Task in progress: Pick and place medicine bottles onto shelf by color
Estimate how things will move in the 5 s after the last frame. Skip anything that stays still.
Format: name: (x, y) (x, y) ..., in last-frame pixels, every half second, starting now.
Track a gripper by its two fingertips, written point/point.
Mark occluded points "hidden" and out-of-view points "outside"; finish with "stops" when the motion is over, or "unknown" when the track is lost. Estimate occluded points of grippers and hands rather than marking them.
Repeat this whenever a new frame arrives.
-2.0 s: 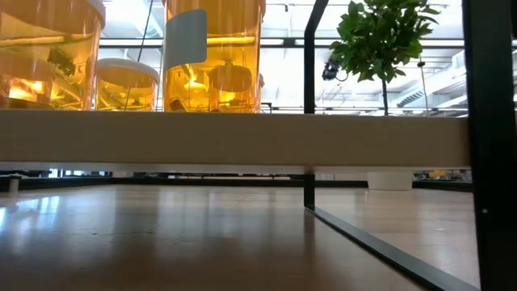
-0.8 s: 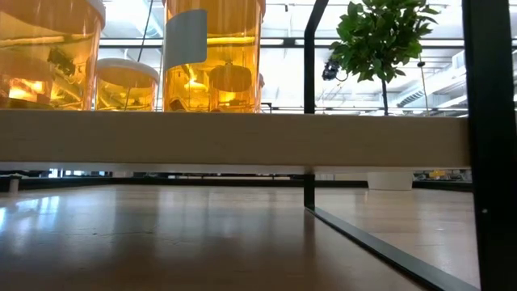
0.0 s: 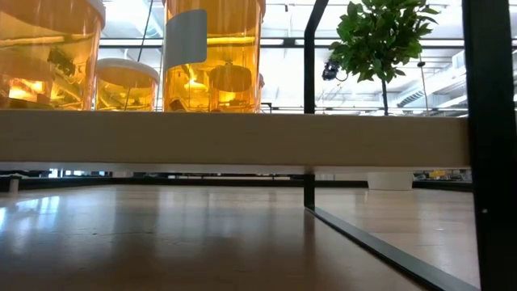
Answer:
amber pill bottle with white cap: hidden hidden hidden (347, 85) (308, 96) hidden hidden (222, 158) (212, 157) (217, 163) (222, 170)
right gripper: outside outside outside (349, 67)/(354, 72) (289, 90)/(296, 94) (245, 115)/(253, 118) (225, 132)/(233, 135) (220, 141)/(228, 144) (211, 140)/(220, 142) (214, 145)/(224, 147) (217, 150)/(229, 152)

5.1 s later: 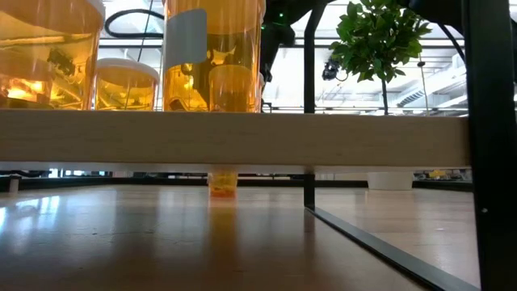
left gripper: outside outside (41, 86)/(64, 86) (12, 117)/(40, 117) (5, 134)/(32, 134) (1, 145)/(27, 145) (0, 151)/(22, 151) stops
right gripper: (218, 151)/(230, 153) (222, 96)/(240, 100) (239, 52)/(252, 47) (263, 38)/(259, 22) (265, 40)/(257, 32) stops

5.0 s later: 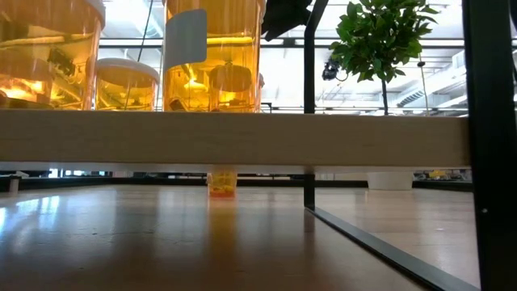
left gripper: (0, 154)/(20, 154) (0, 152)/(20, 152) (2, 147)/(24, 147) (4, 144)/(27, 144) (6, 141)/(30, 141) (13, 133)/(37, 133) (62, 106)/(84, 103) (144, 95)/(168, 92) (176, 101)/(200, 99) (195, 111)/(218, 110) (213, 121)/(236, 121)
right gripper: (265, 40)/(257, 34) (265, 40)/(257, 34) (267, 42)/(258, 36) (267, 42)/(259, 36) (267, 42)/(259, 36) (267, 42)/(259, 36) (275, 46)/(268, 39) (285, 39)/(278, 31) (297, 31)/(290, 24) (311, 24)/(303, 18) (324, 17)/(315, 13)

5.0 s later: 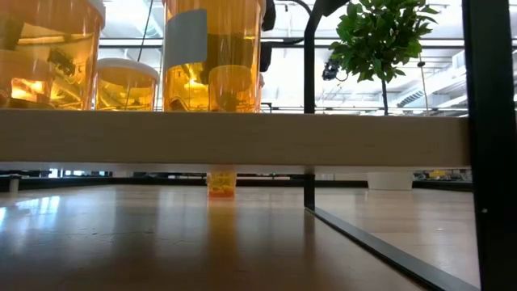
left gripper: (214, 121)/(238, 121) (209, 125)/(235, 125) (207, 135)/(236, 135) (207, 138)/(237, 138) (208, 139)/(238, 139) (208, 139)/(238, 139) (207, 146)/(237, 146) (206, 155)/(236, 155) (207, 158)/(235, 158) (205, 158)/(233, 158) (202, 158)/(229, 158)

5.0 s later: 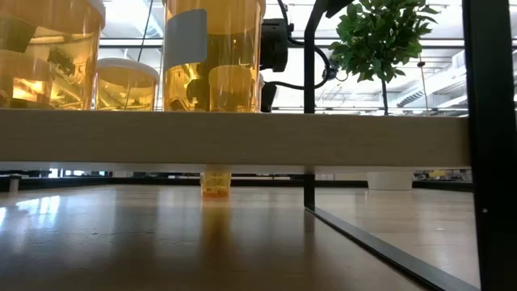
amber pill bottle with white cap: (216, 171) (203, 171) hidden hidden hidden hidden hidden hidden hidden hidden hidden
left gripper: (203, 158)/(229, 158) (191, 158)/(217, 158) (192, 133)/(219, 133) (171, 120)/(198, 120) (116, 120)/(142, 120) (61, 121)/(87, 121) (23, 127)/(49, 127) (5, 136)/(29, 136) (0, 144)/(22, 144) (0, 151)/(21, 151) (0, 155)/(21, 155)
right gripper: (327, 19)/(318, 14) (327, 19)/(318, 14) (332, 20)/(326, 14) (337, 23)/(331, 17) stops

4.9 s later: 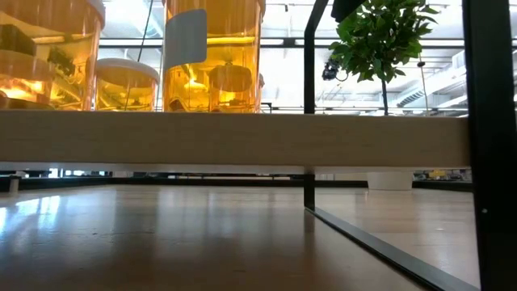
left gripper: (0, 155)/(21, 155) (0, 155)/(23, 155) (0, 147)/(26, 147) (0, 139)/(28, 139) (4, 117)/(34, 117) (58, 106)/(88, 107) (135, 104)/(163, 107) (212, 103)/(239, 107) (202, 99)/(228, 103) (195, 89)/(222, 93) (192, 84)/(220, 87)

